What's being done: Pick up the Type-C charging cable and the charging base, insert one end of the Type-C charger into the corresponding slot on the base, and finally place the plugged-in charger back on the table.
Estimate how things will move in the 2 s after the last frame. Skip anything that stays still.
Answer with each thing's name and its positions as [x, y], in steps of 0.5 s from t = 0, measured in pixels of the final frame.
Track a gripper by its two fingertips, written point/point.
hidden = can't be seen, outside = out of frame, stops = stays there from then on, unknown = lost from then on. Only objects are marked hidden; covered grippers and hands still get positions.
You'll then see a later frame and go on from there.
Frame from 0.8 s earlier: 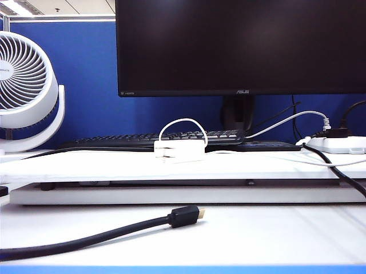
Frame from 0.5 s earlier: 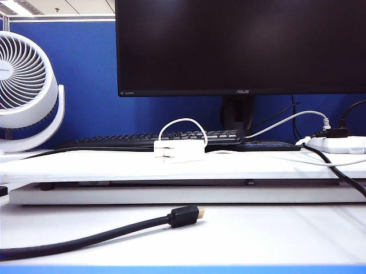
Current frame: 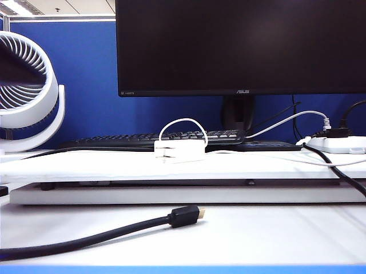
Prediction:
robot's left gripper: [39, 79]/[40, 78] outside outside stops

